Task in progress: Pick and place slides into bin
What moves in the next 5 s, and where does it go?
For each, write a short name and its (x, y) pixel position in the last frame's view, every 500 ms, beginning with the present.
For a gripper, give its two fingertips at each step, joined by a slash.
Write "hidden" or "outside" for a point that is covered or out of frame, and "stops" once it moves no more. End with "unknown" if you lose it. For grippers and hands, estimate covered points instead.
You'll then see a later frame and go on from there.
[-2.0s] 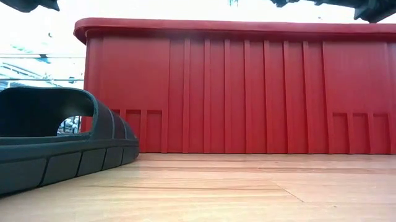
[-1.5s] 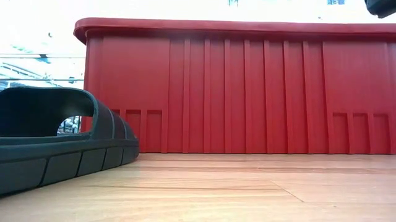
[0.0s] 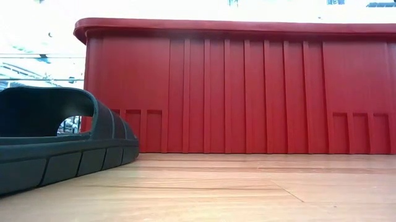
black slide sandal: (59, 139) (59, 139) (61, 139) (68, 137) (70, 126) (72, 110) (80, 91) (103, 73) (142, 31) hidden hidden
left gripper: outside (18, 80)/(54, 65) (57, 123)/(87, 109) (87, 133)/(105, 117) (98, 131)/(112, 117) (107, 124)/(118, 110) (125, 98)/(134, 86) (144, 73)/(151, 62) outside outside outside

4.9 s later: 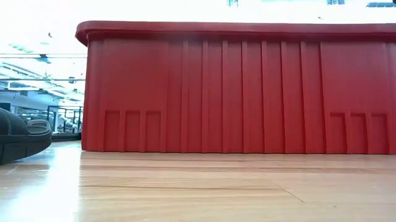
black slide sandal: hidden hidden (194, 7) (192, 16) hidden hidden hidden hidden hidden hidden hidden
left gripper: outside outside outside (183, 37)/(187, 39) (191, 60)/(195, 62) (198, 91)/(201, 92) (196, 109)/(199, 109) (193, 117)/(196, 117) (189, 123)/(193, 123) stops
right gripper: outside outside (291, 9)/(287, 5) (280, 7)/(272, 3) (272, 10)/(265, 7) (273, 16)/(268, 14) (272, 17)/(267, 15) stops

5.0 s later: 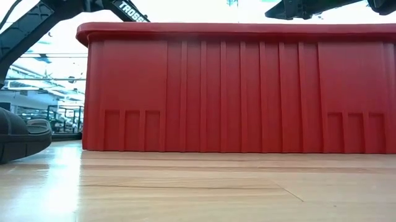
left gripper: (187, 125)/(194, 124) (189, 117)/(198, 117) (189, 117)/(198, 117) (190, 116)/(199, 116) (192, 110)/(201, 111) (199, 91)/(206, 94) (201, 62)/(208, 69) (193, 36)/(200, 43) outside outside outside
right gripper: (269, 16)/(265, 14) (267, 14)/(263, 12) (267, 14)/(263, 12) (267, 14)/(263, 12) (267, 14)/(263, 12) (267, 14)/(263, 12) (267, 14)/(263, 12) (267, 10)/(263, 8) (271, 5)/(266, 3) (276, 2)/(270, 0) (276, 2)/(271, 0)

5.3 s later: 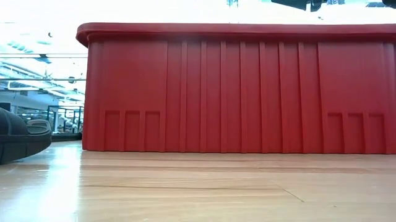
black slide sandal: (21, 137) (21, 136) (22, 136) (22, 135) (24, 134) (25, 133) (24, 132) (29, 107) (35, 77) (69, 32) hidden

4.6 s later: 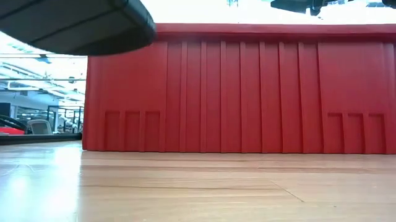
black slide sandal: (77, 22) hidden hidden hidden (184, 10) (190, 20) hidden hidden hidden hidden hidden
left gripper: outside outside outside outside outside (182, 32)/(186, 35) (194, 49)/(197, 51) (207, 62)/(210, 64) (212, 68)/(215, 69) (220, 82)/(224, 83) (220, 85)/(225, 86)
right gripper: (275, 7)/(270, 4) (272, 9)/(267, 1) (272, 9)/(267, 1) (272, 9)/(267, 1) (277, 15)/(269, 11) (274, 23)/(268, 20) (267, 37)/(263, 34) (265, 41)/(260, 39) stops

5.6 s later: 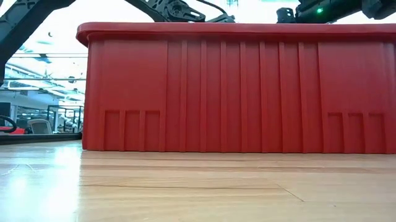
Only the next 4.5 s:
left gripper: (220, 90)/(227, 92) (214, 79)/(221, 82) (208, 68)/(216, 72) (206, 62)/(214, 67) (197, 44)/(205, 52) (186, 24)/(194, 33) (174, 3)/(183, 15) (162, 33)/(172, 42) (150, 61)/(161, 67) (143, 75)/(154, 80)
right gripper: (265, 42)/(260, 39) (265, 43)/(261, 40) (265, 44)/(261, 41) (265, 44)/(261, 41) (268, 34)/(263, 30) (271, 22)/(264, 17) (275, 10)/(266, 3) (275, 11)/(266, 5) (274, 17)/(266, 13) (272, 23)/(264, 20)

